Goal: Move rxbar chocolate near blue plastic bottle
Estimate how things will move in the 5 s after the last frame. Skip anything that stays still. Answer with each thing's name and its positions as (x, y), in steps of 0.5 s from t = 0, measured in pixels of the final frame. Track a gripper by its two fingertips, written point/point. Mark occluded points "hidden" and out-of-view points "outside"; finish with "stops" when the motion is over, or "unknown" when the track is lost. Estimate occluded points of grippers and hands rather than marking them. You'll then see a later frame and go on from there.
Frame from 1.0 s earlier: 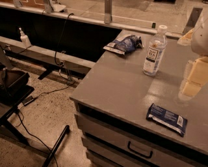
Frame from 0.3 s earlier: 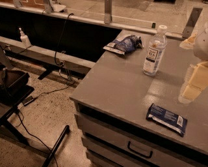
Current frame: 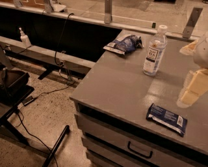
dark blue RXBAR snack bar: (167, 119) (167, 119) (167, 119) (167, 119) (167, 119) (167, 119) (166, 117) (167, 110) (170, 90) (178, 78) (183, 74)
robot gripper with yellow fingers: (181, 105)/(180, 51) (182, 116)/(182, 64) (180, 124)/(181, 74) (177, 131)/(179, 82) (173, 138)/(176, 90) (166, 128)/(168, 103) (164, 125)/(165, 107) (165, 117)/(166, 101) (168, 96)/(170, 81) (176, 82)/(179, 70) (180, 79)/(183, 67)

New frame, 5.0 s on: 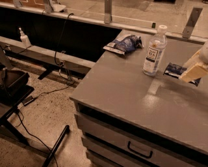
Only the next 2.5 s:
dark blue RXBAR snack bar: (183, 74) (177, 80) (174, 80) (172, 80) (171, 82) (171, 83)
robot gripper with yellow fingers: (180, 79)/(183, 67) (174, 84)/(177, 72) (171, 84)/(175, 73) (170, 84)/(176, 69) (172, 88)/(182, 60) (174, 90)/(186, 53)

